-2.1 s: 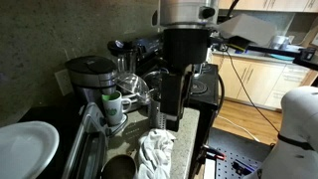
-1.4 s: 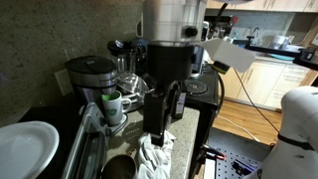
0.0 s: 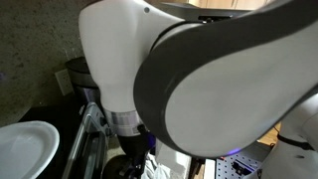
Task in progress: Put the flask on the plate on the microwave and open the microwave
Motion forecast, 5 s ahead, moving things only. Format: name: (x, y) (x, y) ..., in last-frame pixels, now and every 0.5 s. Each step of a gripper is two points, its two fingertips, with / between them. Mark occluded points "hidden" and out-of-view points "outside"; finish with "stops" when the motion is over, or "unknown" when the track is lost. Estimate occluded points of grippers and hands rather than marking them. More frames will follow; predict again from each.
stainless steel flask: (120, 172) (120, 172) (120, 172) (120, 172) (120, 172) (118, 171) (105, 154) (85, 124) (58, 95) (10, 94) (3, 112)
gripper: (152, 155)/outside (144, 142)/(126, 175) (142, 138)/(125, 168) (139, 144)/(123, 173) (137, 156)/(130, 168) (131, 162)/(129, 164) (135, 163)/(133, 165) (141, 114)/(139, 116) (84, 67)/(81, 68) (10, 54)/(4, 55) outside

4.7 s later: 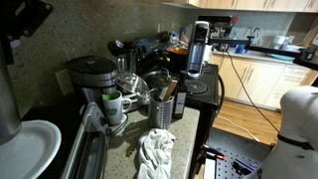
stainless steel flask: (2, 102) (4, 121) (9, 132) (11, 135) (11, 135) (10, 138) (10, 140) (10, 140) (10, 140) (10, 140) (11, 137)
gripper: (1, 61)/outside outside (18, 109)/(13, 111) (19, 108)/(14, 109) (35, 112)/(1, 127) (41, 102)/outside (34, 91)/outside (33, 89)/outside (31, 90)/outside (30, 81)/outside (20, 38)/outside

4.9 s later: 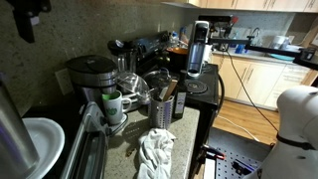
glass microwave door with black handle: (89, 160) (89, 160) (89, 160) (89, 160) (89, 160) (89, 160) (90, 160) (92, 160) (104, 162) (119, 166) (129, 170)
gripper: (20, 40)/outside (41, 21)/outside (111, 33)/(62, 50) (132, 94)/(103, 118) (139, 116)/(115, 141) (125, 126)/(97, 151) (122, 138)/(96, 165) (126, 136)/(100, 161) (140, 135)/(114, 159) (160, 146)/(138, 171) (178, 145)/(159, 170)

